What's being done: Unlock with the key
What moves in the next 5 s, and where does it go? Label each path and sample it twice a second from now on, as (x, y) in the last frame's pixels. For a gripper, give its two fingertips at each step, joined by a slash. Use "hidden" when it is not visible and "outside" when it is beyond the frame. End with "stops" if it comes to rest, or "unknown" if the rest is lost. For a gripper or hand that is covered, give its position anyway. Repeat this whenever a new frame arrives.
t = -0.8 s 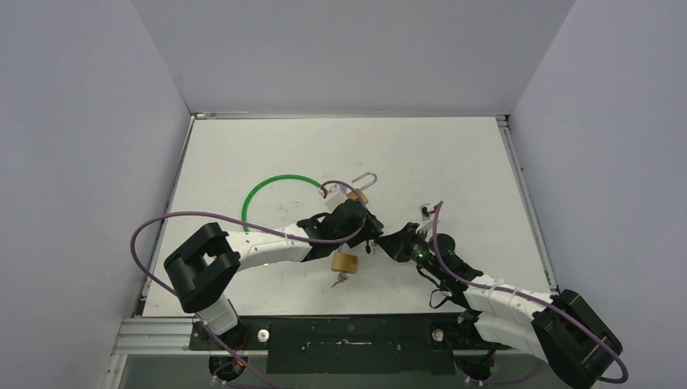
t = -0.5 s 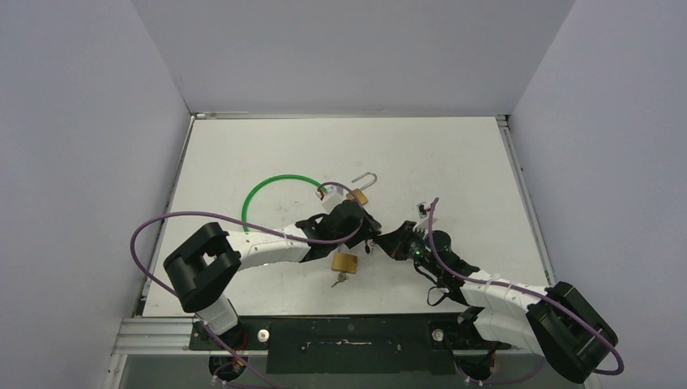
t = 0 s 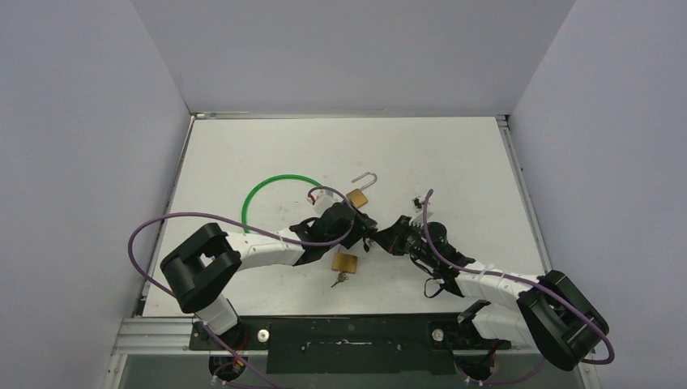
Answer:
yellow padlock with key: (371, 234) (377, 218) (380, 211) (377, 216) (377, 227) (374, 233) (376, 235) (378, 241) (380, 240) (385, 246) (397, 248)
robot's left gripper: (368, 233)/(376, 226) (375, 223)/(382, 215) (382, 213)/(387, 208) (377, 217)/(386, 222) (379, 222)/(386, 233) (377, 229)/(383, 241) (379, 232)/(385, 244) (382, 226)/(393, 252) (382, 233)/(390, 251) (389, 238)/(396, 260) (358, 225)/(376, 243)
robot's right gripper: (373, 234)/(373, 234) (379, 226)/(379, 226) (385, 220)/(385, 220) (396, 211)/(405, 205) (390, 210)/(405, 204) (385, 220)/(395, 215) (383, 222)/(384, 221) (382, 227)/(383, 227) (386, 226)/(386, 225) (389, 223)/(389, 223) (402, 229)/(402, 229)

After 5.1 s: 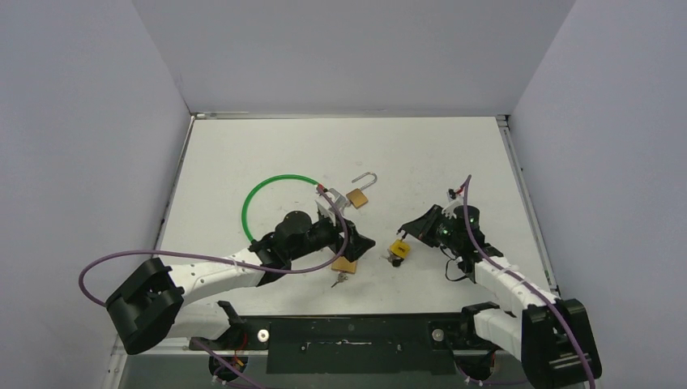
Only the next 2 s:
yellow padlock with key: (398, 248) (393, 235) (395, 229) stops
robot's left gripper: (355, 225)/(375, 242) (340, 226)/(364, 235) (317, 216)/(346, 220) (258, 197)/(292, 195) (183, 199)/(218, 190)
robot's right gripper: (403, 227)/(404, 227) (399, 211)/(400, 212) (409, 185)/(427, 195) (457, 188)/(484, 204) (502, 188)/(531, 211)

